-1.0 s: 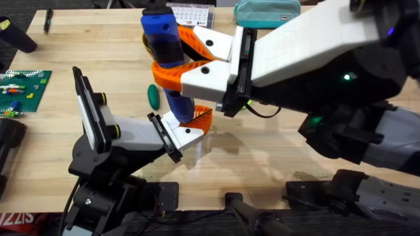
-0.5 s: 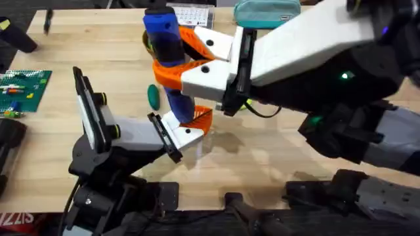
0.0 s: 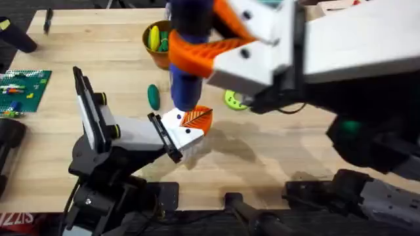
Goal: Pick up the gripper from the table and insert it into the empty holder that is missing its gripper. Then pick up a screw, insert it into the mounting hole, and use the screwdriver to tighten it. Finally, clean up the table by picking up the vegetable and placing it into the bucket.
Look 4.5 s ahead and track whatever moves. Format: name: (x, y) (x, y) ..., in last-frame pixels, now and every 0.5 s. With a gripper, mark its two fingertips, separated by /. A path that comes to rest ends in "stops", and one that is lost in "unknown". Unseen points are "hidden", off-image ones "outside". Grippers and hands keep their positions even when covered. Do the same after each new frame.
blue and black electric screwdriver: (190, 43) (182, 47) (175, 53) (173, 51) (173, 51) (172, 53) (171, 55) (171, 55) (178, 47) (189, 34)
right gripper: (171, 38)/(188, 0) (163, 45)/(178, 5) (156, 54)/(169, 13) (154, 51)/(167, 12) (154, 50)/(167, 12) (154, 54)/(165, 16) (152, 55)/(163, 18) (153, 54)/(163, 18) (158, 40)/(174, 11) (167, 20)/(190, 0)

